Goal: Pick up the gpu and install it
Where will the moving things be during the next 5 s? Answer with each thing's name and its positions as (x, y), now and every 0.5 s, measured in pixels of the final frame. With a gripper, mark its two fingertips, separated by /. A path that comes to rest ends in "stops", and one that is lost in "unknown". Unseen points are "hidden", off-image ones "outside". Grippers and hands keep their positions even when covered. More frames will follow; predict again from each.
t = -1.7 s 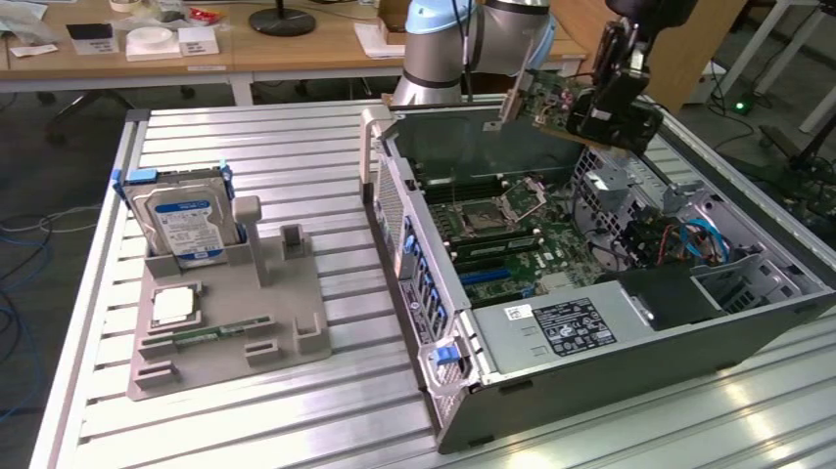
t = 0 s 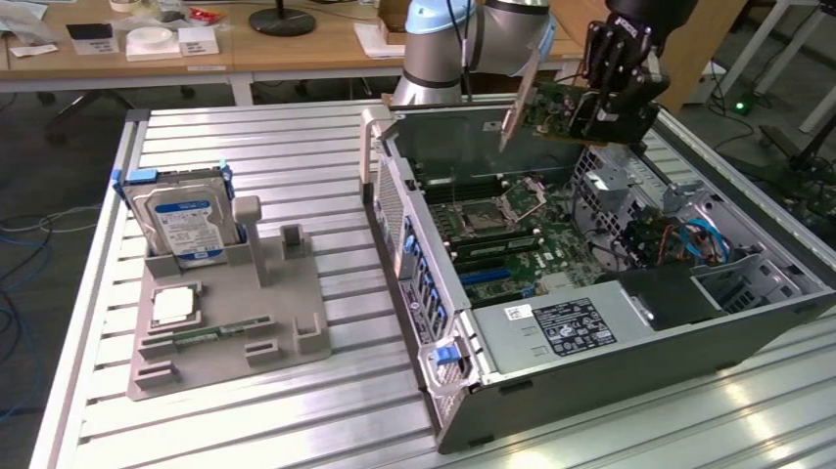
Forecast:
graphics card: (584, 116) (585, 117) (587, 119) (588, 120) (589, 121) (589, 121) (589, 121) (586, 125) (582, 129) (578, 133) (574, 136)
gripper: (585, 126)/(590, 135) (587, 128)/(594, 137) (592, 131)/(599, 140) (591, 133)/(599, 142) (590, 134)/(599, 143) (590, 134)/(599, 143) (590, 134)/(598, 143) (588, 134)/(597, 143) (587, 137)/(596, 146) (580, 142)/(589, 151) (573, 143)/(582, 152)

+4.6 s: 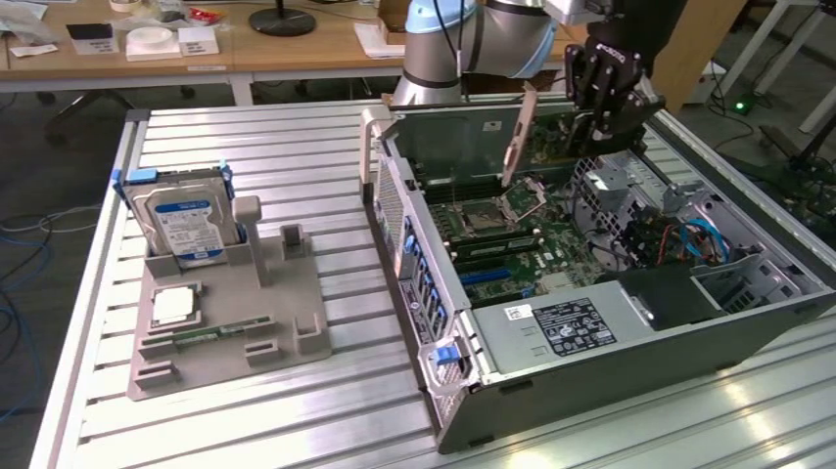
graphics card: (577, 134) (573, 137) (570, 139) (566, 142) (562, 145) (554, 149) (549, 155) (547, 161) (545, 164) stops
gripper: (578, 143)/(587, 153) (573, 143)/(581, 153) (572, 148)/(579, 157) (566, 151)/(574, 161) (561, 154)/(567, 164) (554, 157)/(561, 167) (551, 163)/(558, 173) (549, 170)/(556, 180) (548, 174)/(554, 185) stops

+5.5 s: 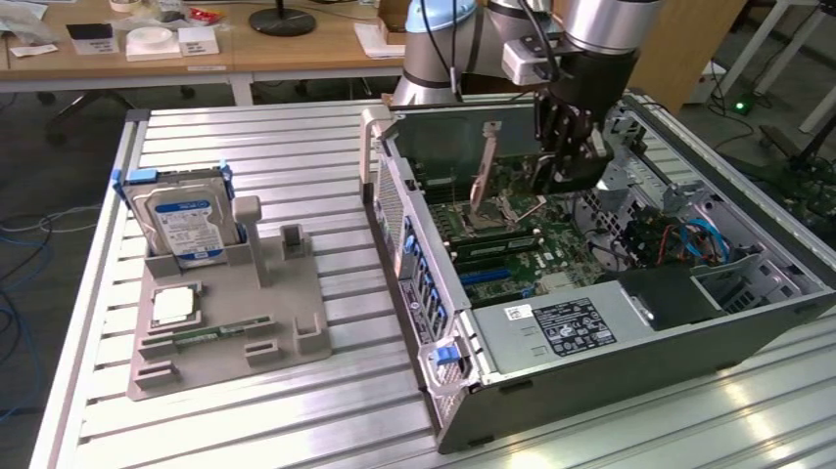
graphics card: (539, 172) (535, 177) (531, 181) (526, 185) (523, 191) (521, 197) (520, 202) (514, 207) (510, 211) (508, 214) (506, 217)
gripper: (545, 181)/(551, 191) (539, 186)/(545, 196) (536, 190)/(543, 200) (531, 194)/(537, 204) (530, 200)/(537, 210) (527, 205)/(533, 215) (527, 210)/(533, 220) (521, 214)/(528, 224) (519, 218)/(525, 229) (516, 222)/(522, 232) (513, 226)/(519, 236)

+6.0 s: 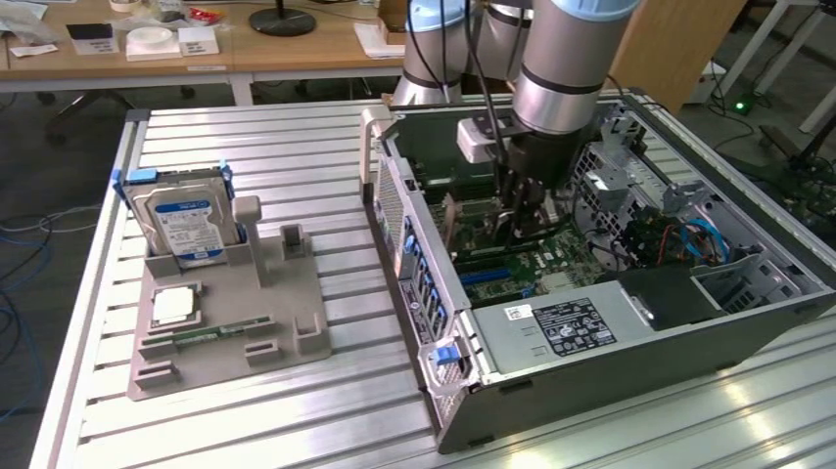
graphics card: (502, 223) (500, 224) (498, 226) (497, 227) (494, 230) (492, 232) (491, 233) stops
gripper: (506, 233)/(512, 244) (505, 236)/(511, 247) (503, 238)/(509, 248) (503, 240)/(509, 251) (501, 241)/(507, 252) (500, 244)/(506, 255) (498, 246)/(503, 257) stops

